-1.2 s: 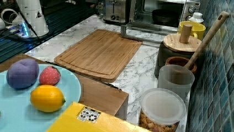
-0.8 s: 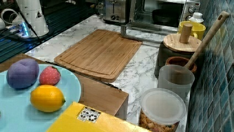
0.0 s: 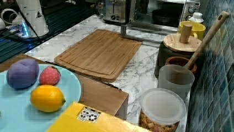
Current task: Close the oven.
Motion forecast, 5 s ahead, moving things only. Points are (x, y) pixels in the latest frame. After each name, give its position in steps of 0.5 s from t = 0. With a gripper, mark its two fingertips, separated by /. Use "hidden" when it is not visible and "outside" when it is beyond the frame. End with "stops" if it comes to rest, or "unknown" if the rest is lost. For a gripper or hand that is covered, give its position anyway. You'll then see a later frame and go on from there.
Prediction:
glass oven door: (149, 32) (149, 32) (149, 32) (149, 32) (149, 32) (149, 32) (150, 28) (152, 23) (154, 18) (155, 15) (156, 13)
robot gripper: (143, 12)/(146, 13) (142, 23)/(146, 25) (142, 34)/(145, 36) (140, 34)/(144, 35) (140, 36)/(143, 36) (141, 39)/(144, 40) (143, 33)/(146, 34) (146, 25)/(149, 25) (150, 14)/(153, 15) outside outside

